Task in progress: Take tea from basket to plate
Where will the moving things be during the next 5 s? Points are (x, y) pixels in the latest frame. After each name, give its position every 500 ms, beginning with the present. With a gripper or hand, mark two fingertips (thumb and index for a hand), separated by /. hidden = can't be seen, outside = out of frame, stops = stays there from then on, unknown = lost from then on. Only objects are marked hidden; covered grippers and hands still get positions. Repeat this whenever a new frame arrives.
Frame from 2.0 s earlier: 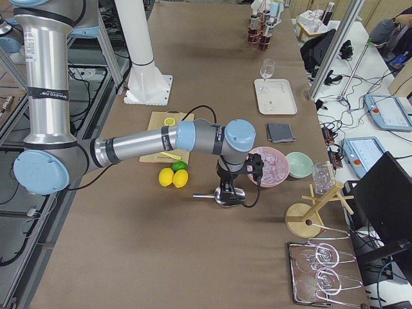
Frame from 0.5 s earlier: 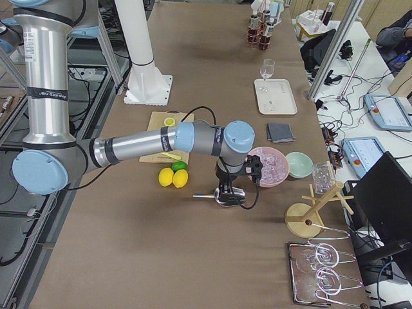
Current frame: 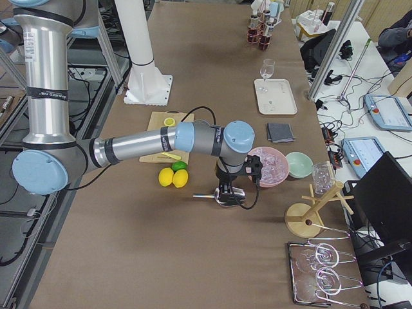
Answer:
copper wire basket: (260, 30) (260, 30) (260, 30) (260, 30) (260, 30) (260, 30) (260, 30) (260, 30) (259, 28) (257, 25) (254, 22)
tea bottle: (266, 35) (266, 35) (266, 35) (266, 35) (266, 35) (266, 35) (266, 35) (266, 35) (265, 33) (263, 29) (261, 26)
tea bottle: (254, 28) (254, 28) (254, 28) (254, 28) (254, 28) (254, 28) (254, 28) (254, 28) (253, 26) (250, 22) (248, 18)
tea bottle: (265, 24) (265, 24) (265, 24) (265, 24) (265, 24) (265, 24) (265, 24) (265, 24) (265, 23) (264, 19) (263, 15)
robot's left gripper: outside outside outside outside outside outside outside/(269, 1) outside/(266, 1) outside outside outside

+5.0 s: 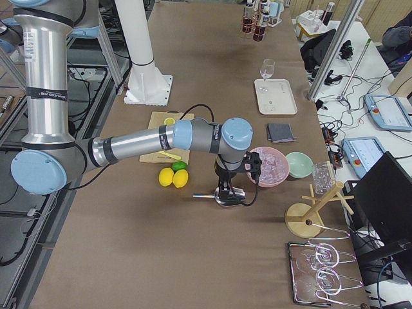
copper wire basket: (254, 22) (248, 24) (241, 27) (234, 30) (235, 40) (230, 49) (226, 58) (224, 63) (224, 66) (220, 69) (213, 72)
tea bottle: (261, 26) (252, 30) (243, 35) (234, 40) (231, 52) (230, 61) (229, 69) (230, 74) (234, 74) (231, 77) (224, 81)
tea bottle: (248, 18) (241, 21) (234, 23) (227, 26) (228, 37) (223, 46) (218, 56) (215, 62) (215, 65) (211, 68) (206, 71)
tea bottle: (263, 15) (257, 18) (252, 21) (247, 24) (249, 37) (243, 44) (237, 51) (233, 55) (232, 55) (227, 58) (220, 62)
robot's left gripper: outside outside outside outside (239, 10)/(241, 9) (234, 24)/(236, 23) (230, 29)/(233, 27) (226, 32)/(230, 31) (224, 33)/(228, 32) (219, 37)/(223, 36) (212, 41)/(216, 41)
robot's right gripper: (221, 173)/(221, 195) (220, 174)/(220, 197) (220, 175)/(219, 197) (219, 176)/(219, 198) (220, 176)/(220, 198) (220, 176)/(220, 198) (220, 176)/(220, 198) (220, 176)/(220, 198) (220, 177)/(220, 199) (223, 180)/(224, 202) (222, 183)/(223, 205)

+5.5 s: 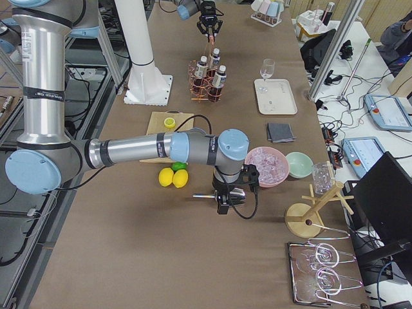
human hand: (408, 24)/(404, 28) (408, 24)/(404, 28) (408, 24)/(404, 28) (408, 24)/(404, 28) (408, 24)/(404, 28) (408, 24)/(404, 28) (408, 24)/(404, 28) (408, 22)/(405, 25) (408, 18)/(405, 20) (408, 14)/(405, 16) (409, 11)/(406, 13)
robot's right gripper: (219, 189)/(220, 212) (215, 192)/(219, 215) (215, 193)/(219, 215) (215, 194)/(219, 216) (218, 189)/(222, 211) (219, 187)/(224, 209) (221, 186)/(225, 208) (223, 160)/(226, 181) (231, 107)/(230, 123) (227, 81)/(222, 94) (228, 70)/(222, 81)

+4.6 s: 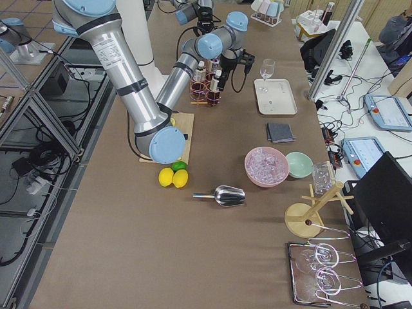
tea bottle: (215, 89) (215, 89) (215, 89) (214, 89) (214, 88) (214, 88) (215, 84) (218, 79) (220, 73) (230, 64) (247, 67)
human hand: (408, 13)/(406, 15) (409, 11)/(406, 13) (409, 9)/(407, 11) (410, 7)/(407, 9) (410, 6)/(407, 8) (410, 6)/(408, 8) (405, 17)/(403, 19) (398, 35)/(394, 38) (390, 53)/(385, 57) (389, 58)/(386, 63) (389, 59)/(387, 64)
robot's right gripper: (226, 78)/(221, 91) (228, 69)/(223, 79) (226, 69)/(221, 78) (222, 72)/(218, 80) (219, 76)/(217, 83) (218, 77)/(217, 81) (215, 75)/(214, 78) (213, 68)/(211, 72) (223, 59)/(221, 63) (235, 47)/(233, 50) (257, 52)/(256, 56)

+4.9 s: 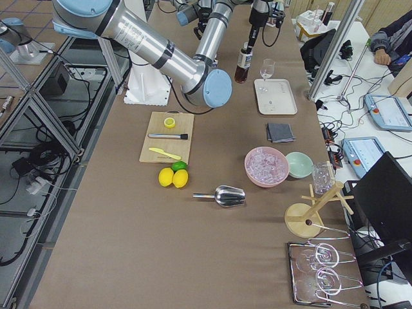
copper wire basket: (207, 80) (207, 80) (207, 80) (207, 80) (210, 76) (215, 71) (224, 62) (232, 52) (234, 47) (236, 43) (240, 38)
tea bottle: (243, 64) (257, 74) (271, 83) (279, 91) (277, 92) stops
tea bottle: hidden hidden hidden hidden hidden hidden hidden (229, 44) (228, 41) (230, 38) (234, 33)
tea bottle: (212, 71) hidden hidden hidden hidden (223, 61) (233, 53) (242, 44) (245, 39) (248, 36) (252, 32)
human hand: (389, 59)/(387, 64) (389, 59)/(387, 64) (389, 59)/(387, 64) (389, 59)/(387, 64) (389, 59)/(387, 64) (389, 59)/(387, 64) (389, 59)/(387, 64) (389, 59)/(387, 64) (389, 59)/(387, 64) (392, 55)/(389, 60) (398, 44)/(395, 49)
robot's left gripper: (204, 49)/(208, 49) (204, 49)/(208, 49) (204, 49)/(208, 48) (204, 48)/(208, 48) (207, 44)/(211, 44) (212, 37)/(216, 37) (221, 27)/(225, 27) (232, 16)/(236, 15) (237, 9)/(240, 9) (236, 8)/(240, 7) (242, 1)/(245, 1)
robot's right gripper: (249, 49)/(248, 52) (272, 63)/(271, 67) (282, 73)/(283, 77) (285, 77)/(285, 81) (282, 79)/(282, 83) (282, 79)/(282, 83) (280, 79)/(281, 84) (280, 69)/(281, 80) (267, 67)/(268, 78) (251, 89)/(253, 102) (245, 119)/(248, 135)

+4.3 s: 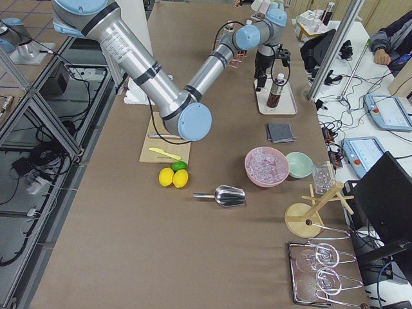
copper wire basket: (234, 44) (238, 40) (242, 35) (246, 30) (251, 29) (257, 27) (261, 24) (263, 21) (265, 21) (267, 21) (269, 21)
tea bottle: (228, 39) (233, 35) (237, 30) (242, 25) (247, 24) (252, 23) (255, 22) (255, 20) (258, 20) (262, 20) (264, 19)
tea bottle: (246, 37) (250, 33) (255, 29) (259, 25) (263, 23) (267, 21) (269, 19) (269, 17) (273, 16) (277, 15) (278, 15)
human hand: (389, 59)/(387, 64) (396, 48)/(393, 53) (402, 38)/(399, 42) (408, 28)/(404, 31) (408, 26)/(405, 30) stops
robot's left gripper: (236, 8)/(239, 8) (239, 5)/(242, 4) outside outside outside outside outside outside outside outside outside
robot's right gripper: (256, 80)/(257, 92) (246, 108)/(249, 123) (238, 137)/(242, 155) (233, 155)/(238, 175) (222, 172)/(226, 194) (217, 179)/(221, 201) (214, 190)/(217, 213) (213, 197)/(216, 220) (214, 201)/(218, 224) (215, 199)/(220, 222) (214, 196)/(218, 220)

